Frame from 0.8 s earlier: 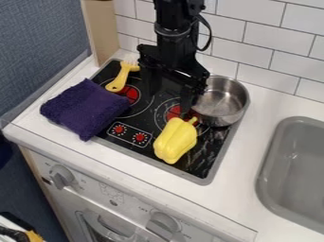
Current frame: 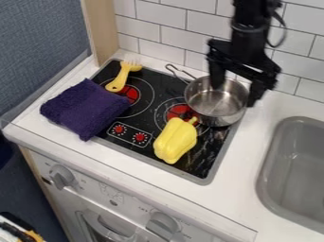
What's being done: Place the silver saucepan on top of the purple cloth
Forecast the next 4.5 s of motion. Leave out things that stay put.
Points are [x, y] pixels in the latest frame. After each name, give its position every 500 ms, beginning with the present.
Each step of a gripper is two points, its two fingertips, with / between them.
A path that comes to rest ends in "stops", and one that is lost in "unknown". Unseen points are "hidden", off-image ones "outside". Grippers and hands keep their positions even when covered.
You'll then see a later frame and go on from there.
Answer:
silver saucepan: [216, 101] [215, 101] [214, 99] [212, 98] [172, 71] [122, 71] [84, 90] [76, 97] [79, 100] [79, 100]
black robot gripper: [216, 88]/[251, 106] [225, 111]/[250, 125] [231, 117]/[242, 125] [232, 116]/[238, 121] [196, 87]/[202, 92] [147, 84]/[154, 89] [108, 102]/[116, 106] [99, 108]/[109, 113] [97, 107]/[114, 117] [97, 105]/[128, 118]

